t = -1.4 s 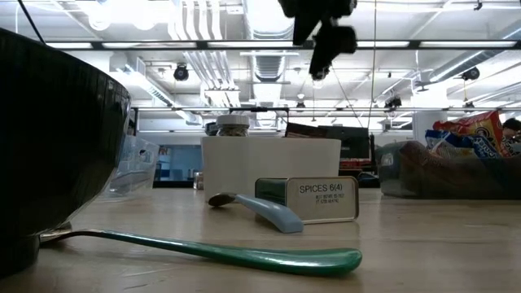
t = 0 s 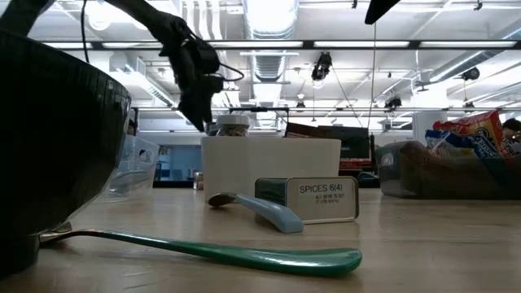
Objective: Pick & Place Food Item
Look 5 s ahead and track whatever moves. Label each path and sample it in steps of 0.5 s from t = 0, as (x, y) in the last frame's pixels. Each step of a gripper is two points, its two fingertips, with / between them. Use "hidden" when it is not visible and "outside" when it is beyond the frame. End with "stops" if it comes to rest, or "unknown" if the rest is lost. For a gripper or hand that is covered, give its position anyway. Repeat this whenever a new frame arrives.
black bowl: (50, 142) (44, 130) (38, 117) (40, 119) (54, 140) (59, 145) stops
small glass spice jar: (199, 181) (199, 181) (199, 181) (200, 180) (203, 178) (203, 161) (201, 146) hidden hidden hidden hidden
robot's left gripper: (202, 130)/(210, 124) (196, 163)/(201, 160) (202, 175)/(205, 175) (200, 182)/(199, 183) (201, 180)/(200, 181) (199, 169)/(199, 169) (210, 102)/(212, 88) outside outside outside outside
robot's right gripper: outside/(368, 23) outside/(372, 20) outside/(379, 13) outside/(382, 10) outside/(384, 8) outside/(383, 8) outside outside outside outside outside

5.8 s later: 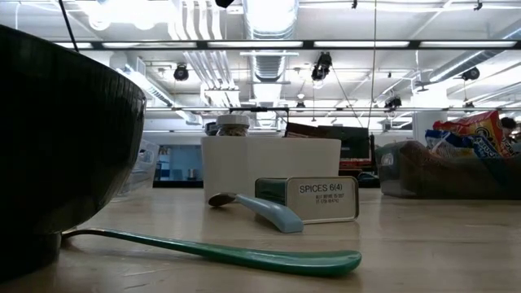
small glass spice jar: hidden hidden (262, 2) (261, 71) (260, 121) hidden hidden hidden hidden hidden hidden
robot's left gripper: outside outside (216, 11)/outside (198, 11)/outside (192, 15)/outside (190, 11)/outside (190, 12)/outside (190, 12)/outside (189, 13)/outside (186, 16)/outside (181, 18)/outside
robot's right gripper: outside outside outside (258, 59)/(265, 70) (250, 120)/(256, 126) (244, 154)/(249, 157) (246, 167)/(251, 168) (247, 169)/(254, 170) (246, 155)/(252, 158) (257, 127)/(264, 133) (287, 69)/(310, 88)

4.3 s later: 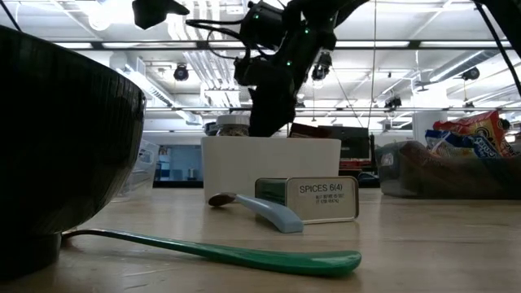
robot's left gripper: (188, 13)/outside (182, 18)/outside (176, 19)/outside (172, 22)/outside (170, 23)/outside (168, 25)/outside (162, 30)/outside (161, 30)/outside (158, 32)/outside stops
robot's right gripper: (248, 141)/(253, 145) (282, 86)/(298, 101) (294, 90)/(326, 107) (228, 51)/(265, 86) (205, 39)/(242, 81) (198, 33)/(249, 90) (212, 48)/(278, 106) (243, 146)/(315, 173) (240, 153)/(310, 165) (256, 167)/(326, 173) (268, 196)/(341, 197)

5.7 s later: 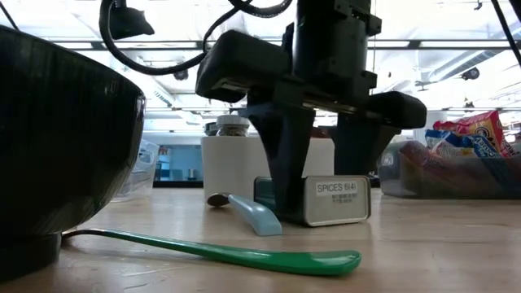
green spice tin: (312, 200) (299, 134) (286, 68) (273, 13) (272, 6) (278, 1) (281, 0) (267, 37) (263, 68) (262, 96) (261, 123)
robot's left gripper: (152, 34)/outside (162, 35)/outside (212, 38)/outside (236, 45)/outside (251, 13)/outside outside outside (252, 35)/(258, 19) (262, 74)/(270, 65) (264, 97)/(276, 90) (261, 114)/(272, 109)
robot's right gripper: (289, 202)/(336, 202) (282, 95)/(318, 110) (272, 22)/(296, 40) (261, 13)/(284, 31) (256, 4)/(279, 22) outside/(279, 21) outside/(317, 1) outside outside outside outside

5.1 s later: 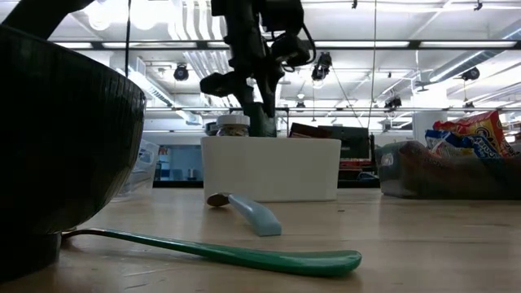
green spice tin: (261, 129) (264, 126) (265, 120) (265, 114) (264, 127) (263, 140) (262, 148) hidden hidden hidden hidden
robot's left gripper: (256, 119)/(268, 115) (260, 119)/(272, 114) (255, 116)/(266, 112) (259, 106)/(271, 100) (258, 118)/(270, 112) (258, 138)/(270, 133) (253, 141)/(281, 130) (252, 128)/(283, 110) (246, 75)/(261, 39) (203, 59)/(174, 17) (224, 84)/(173, 70)
robot's right gripper: outside outside outside outside outside outside outside outside outside outside/(385, 14) outside

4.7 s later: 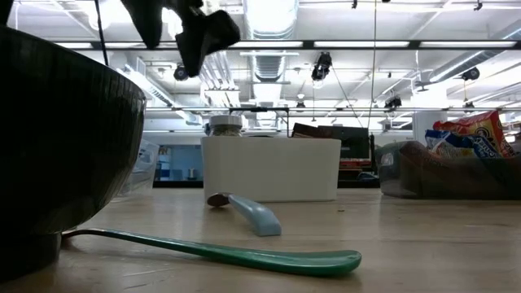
utensil with light blue handle: (247, 212) (247, 212) (247, 212) (247, 212) (247, 212) (247, 212) (232, 214) (197, 214) (172, 188) (164, 126) (156, 65)
robot's left gripper: (192, 77)/(154, 50) (235, 102)/(180, 97) (237, 138)/(207, 128) (209, 129)/(251, 98) (190, 200)/(238, 179) (205, 213)/(255, 194) (179, 212)/(226, 203) (207, 207)/(211, 206) (234, 188)/(234, 188) (310, 84)/(310, 84) (233, 40)/(233, 40)
robot's right gripper: outside/(384, 3) outside outside outside outside outside outside outside stops

